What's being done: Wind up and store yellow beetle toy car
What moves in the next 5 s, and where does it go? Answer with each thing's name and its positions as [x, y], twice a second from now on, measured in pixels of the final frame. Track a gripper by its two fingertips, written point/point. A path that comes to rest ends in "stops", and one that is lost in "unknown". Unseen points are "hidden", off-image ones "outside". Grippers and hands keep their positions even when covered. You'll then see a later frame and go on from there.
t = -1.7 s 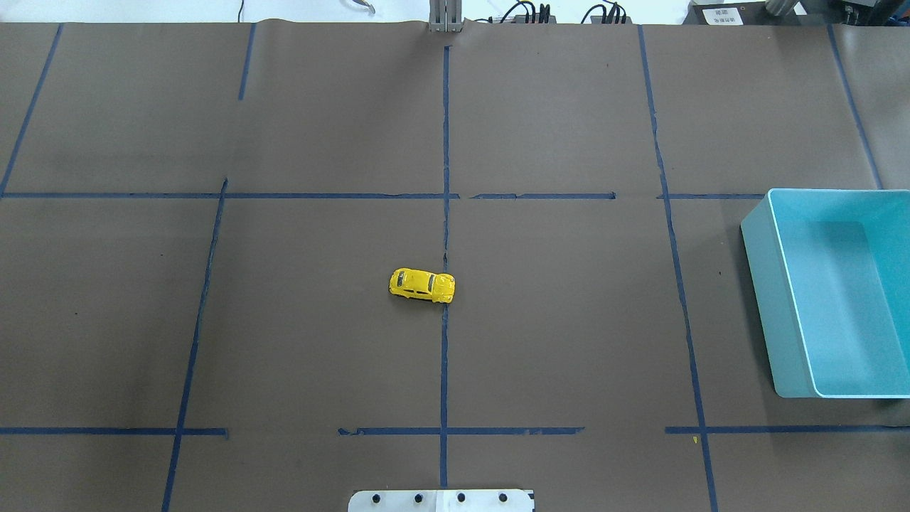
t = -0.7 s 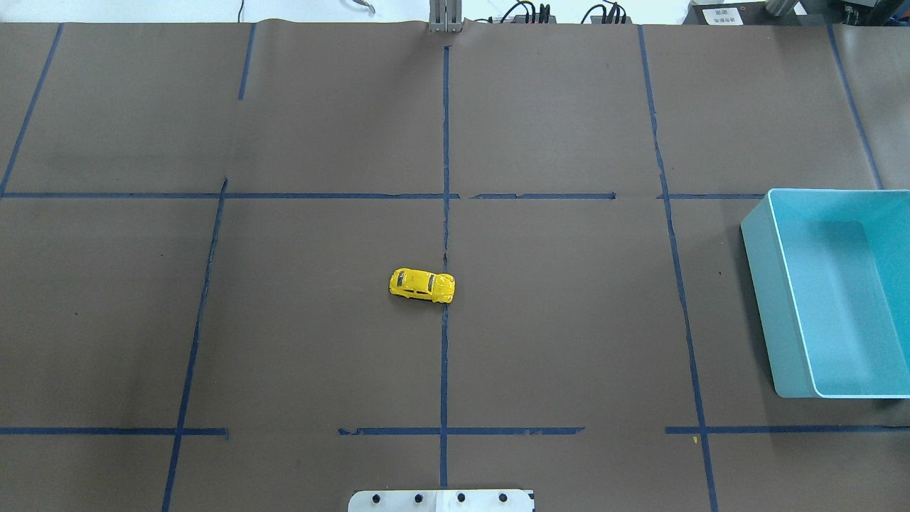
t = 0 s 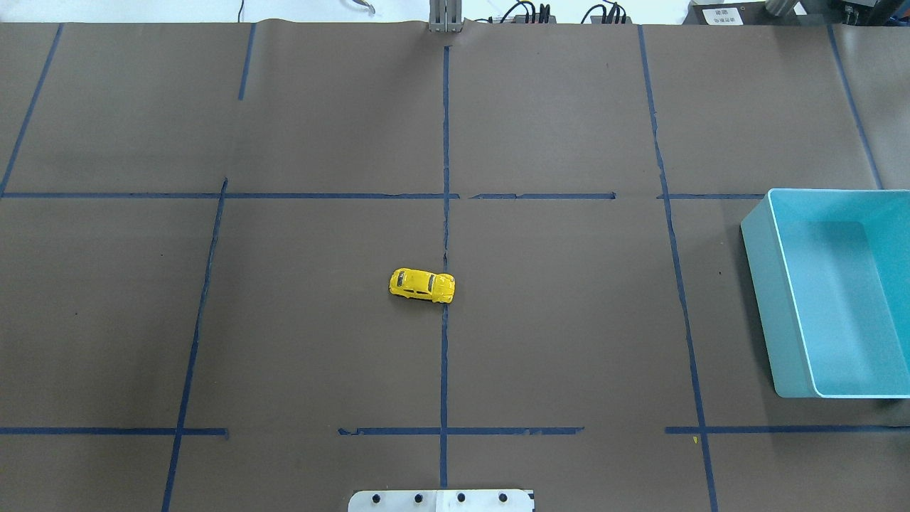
robot's left gripper: outside outside outside/[1, 154] [183, 171]/[178, 236] [311, 221]/[298, 282] [383, 228]/[374, 284] [420, 252]/[412, 306] [428, 258]/[420, 310] [432, 262]/[425, 312] [430, 266]/[422, 316] [429, 272]/[421, 311]

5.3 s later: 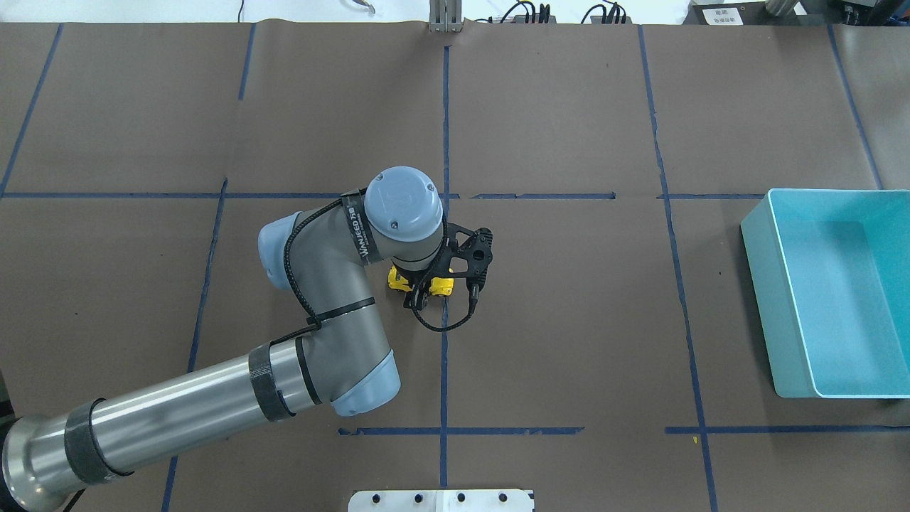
yellow beetle toy car: [421, 280] [423, 264] [423, 263] [420, 266] [411, 273] [403, 272] [380, 268] [367, 267] [340, 269] [361, 273] [496, 282]
robot's left gripper: [427, 270]/[422, 294] [429, 252]/[424, 276] [430, 252]/[426, 277] [426, 257]/[422, 281] [419, 263]/[415, 287] [403, 259]/[399, 283] [385, 259]/[381, 283] [361, 259]/[357, 282] [334, 264]/[329, 287] [310, 251]/[302, 286] [288, 222]/[278, 273]

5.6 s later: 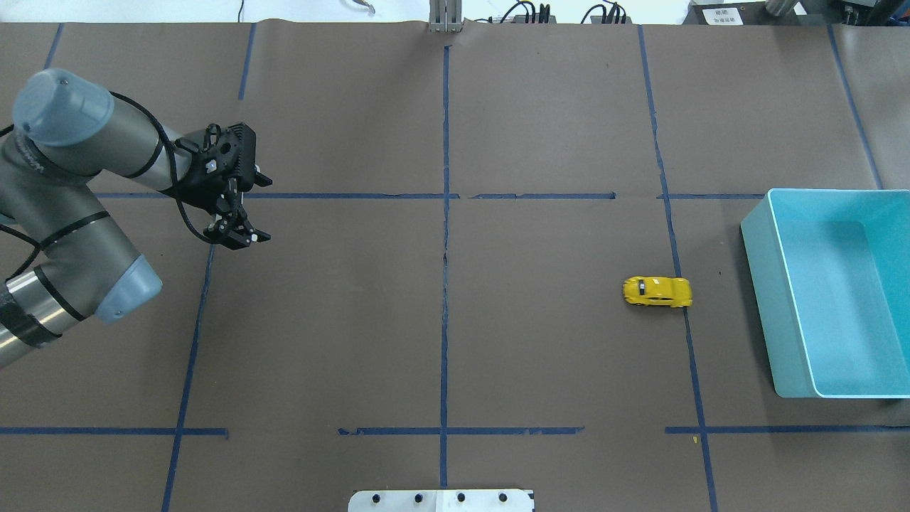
yellow beetle toy car: [657, 292] [717, 294] stops
robot's left gripper: [264, 188]/[262, 240] [200, 160]/[211, 212] [112, 129]/[143, 177] outside/[54, 138] outside outside outside outside outside outside outside
robot's right gripper: outside outside outside outside outside [899, 225]/outside [853, 233]/[871, 183] [815, 246]/[824, 185] [759, 292]/[754, 233] [716, 306]/[709, 253] [705, 312]/[696, 262]

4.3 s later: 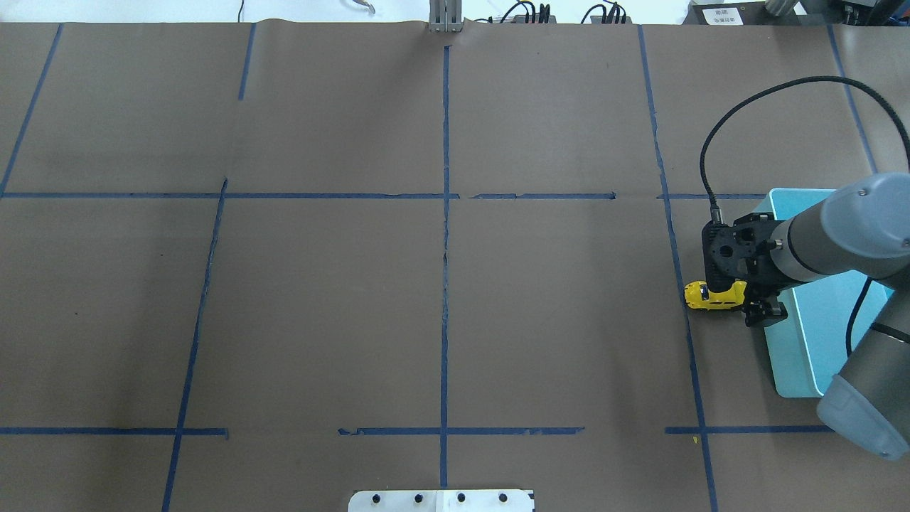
yellow beetle toy car: [718, 294] [718, 294] [718, 294] [717, 295] [717, 295] [725, 290] [770, 280] [822, 279] [852, 282] [852, 288] [841, 291]
robot's right gripper: [730, 307]/[723, 251] [703, 309]/[695, 258] [715, 318]/[705, 268] [717, 317]/[708, 274] [713, 308]/[706, 283] [715, 305]/[708, 279] [775, 292]/[766, 264] [839, 286]/[829, 258] [851, 292]/[842, 266] [848, 299]/[840, 274] [838, 303]/[830, 277]

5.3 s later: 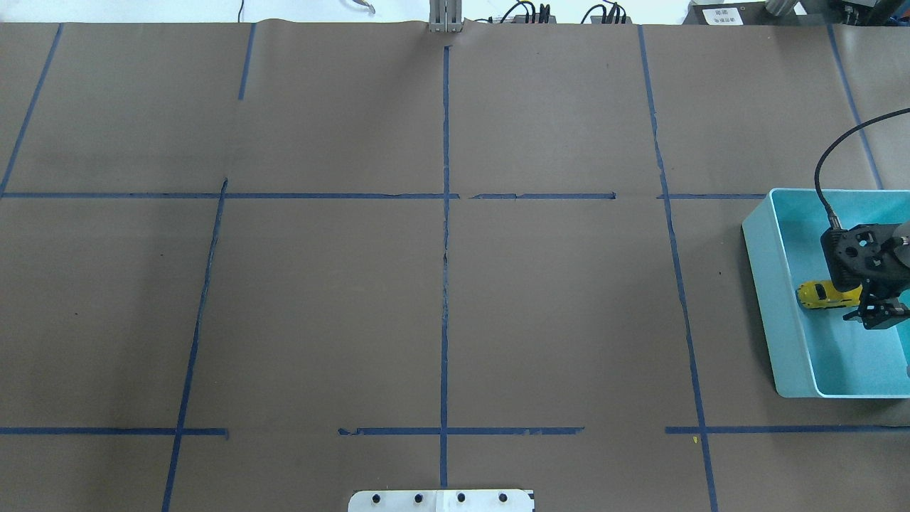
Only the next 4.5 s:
robot's right gripper: [837, 312]/[823, 269] [840, 309]/[825, 259] [898, 283]/[893, 233] outside outside outside outside stops

